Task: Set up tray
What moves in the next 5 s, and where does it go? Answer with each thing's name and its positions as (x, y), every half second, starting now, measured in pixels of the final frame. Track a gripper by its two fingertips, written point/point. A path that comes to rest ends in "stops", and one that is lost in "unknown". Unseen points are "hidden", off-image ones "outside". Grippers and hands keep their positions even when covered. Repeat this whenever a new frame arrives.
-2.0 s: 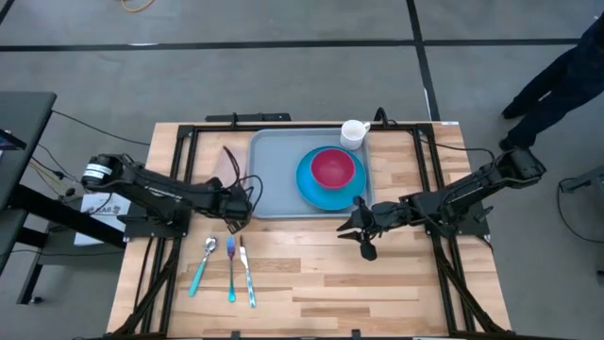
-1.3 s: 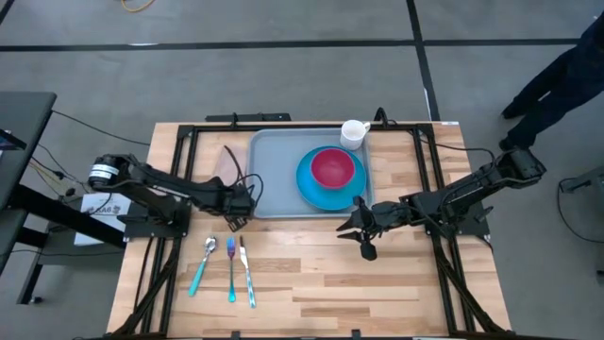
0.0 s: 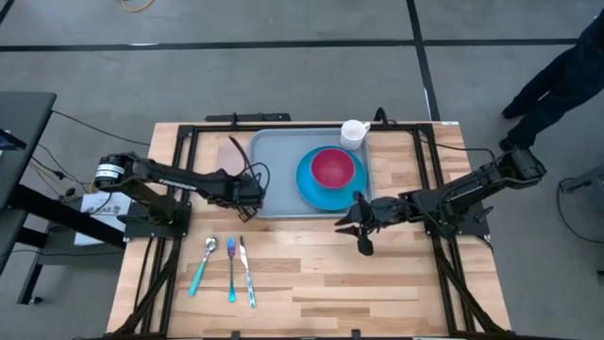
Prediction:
pink folded napkin: (233, 172) (245, 177) (256, 182) (265, 182) (271, 179) stops
robot's left gripper: (239, 195)/(239, 195) (259, 185)/(259, 185) (275, 197)/(275, 197) (287, 200)/(287, 200) (285, 198)/(286, 203) (285, 184)/(289, 195) (261, 191)/(264, 203) (244, 202)/(245, 216) (237, 212)/(235, 225) (233, 223)/(228, 237) (228, 238)/(220, 250)
robot's right gripper: (335, 231)/(334, 226) (334, 231)/(334, 226) (333, 230)/(332, 225) (330, 224)/(330, 219) (331, 225)/(330, 219) (333, 226)/(332, 221) (340, 240)/(339, 235) (352, 244)/(350, 239) (356, 229)/(355, 223) (321, 239)/(321, 235) (279, 258)/(281, 253)

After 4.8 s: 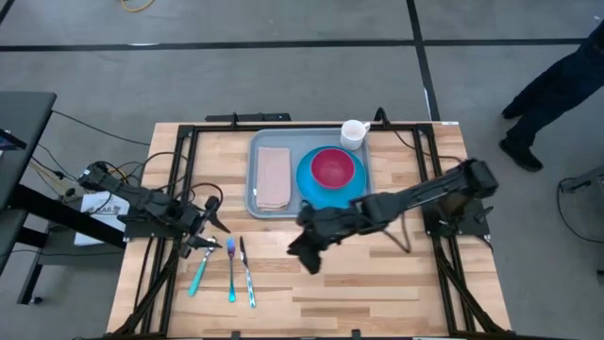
robot's left gripper: (230, 233)/(222, 247) (227, 239)/(219, 251) (231, 221)/(225, 234) (232, 204)/(230, 216) (230, 196)/(228, 208) (230, 193)/(230, 203) (231, 192)/(231, 202) (230, 191)/(230, 202) (242, 207)/(246, 213) (248, 225)/(253, 229) (240, 251)/(245, 252)
robot's right gripper: (290, 252)/(291, 248) (293, 244)/(294, 238) (336, 244)/(334, 239) (371, 241)/(368, 236) (386, 247)/(382, 242) (376, 219)/(374, 214) (373, 200)/(373, 196) stops

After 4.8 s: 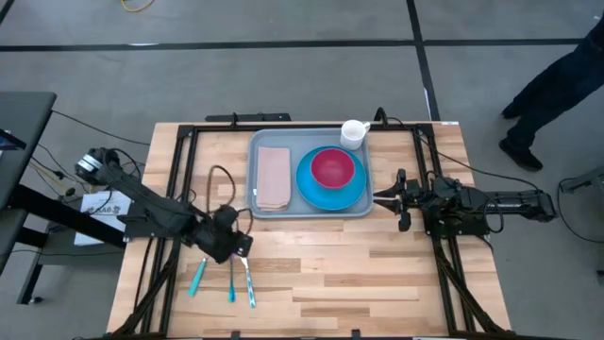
robot's left gripper: (242, 240)/(247, 242) (233, 260)/(239, 261) (234, 261)/(240, 260) (229, 264)/(235, 263) (230, 263)/(236, 262) (227, 267)/(234, 267) (230, 267)/(236, 267) (230, 269)/(236, 269) (228, 268)/(229, 268) (230, 254)/(230, 254) (253, 203)/(253, 203)

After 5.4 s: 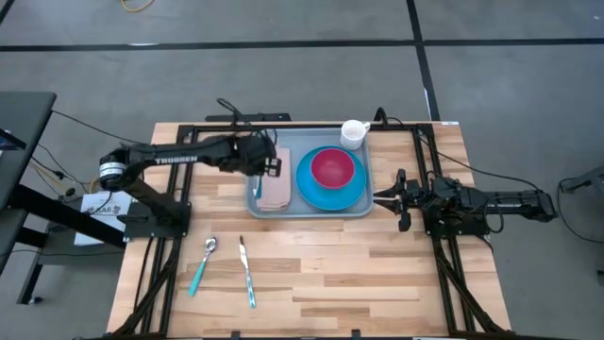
robot's left gripper: (263, 168)/(263, 168) (264, 171)/(264, 171) (266, 174)/(267, 174) (259, 172)/(264, 173) (275, 173)/(280, 176) (259, 223)/(265, 227) (225, 262)/(232, 265) (208, 272)/(214, 274) (198, 282)/(205, 284) (197, 293)/(203, 294) (189, 277)/(195, 278)

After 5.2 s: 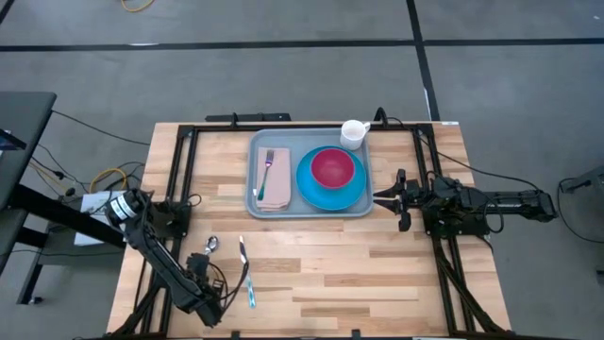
spoon with teal handle: (203, 265) (207, 262) (219, 250) (225, 245) (226, 245) (226, 245) (226, 245) (228, 246) (228, 246) (231, 246) (246, 221)
robot's left gripper: (186, 281)/(192, 283) (197, 283)/(202, 284) (219, 270)/(219, 270) (230, 251)/(230, 251) (231, 236)/(232, 236) (223, 231)/(232, 236) (220, 239)/(227, 242) (226, 240)/(232, 243) (228, 243)/(235, 246) (232, 243)/(233, 244) (247, 219)/(248, 220)

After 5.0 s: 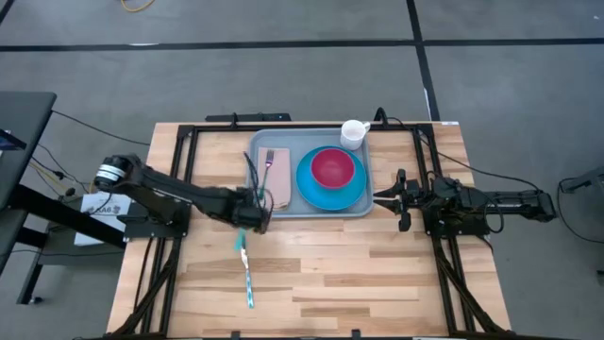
spoon with teal handle: (246, 221) (267, 178) (270, 175) (273, 171) (275, 169) (274, 174) stops
robot's left gripper: (247, 219)/(248, 220) (268, 174)/(269, 175) (278, 160)/(278, 160) (275, 163)/(275, 163) (277, 168)/(278, 168) (274, 173)/(276, 174) (276, 170)/(283, 171) (281, 179)/(288, 184) (258, 235)/(266, 238) (250, 270)/(258, 271) (251, 287)/(260, 287)

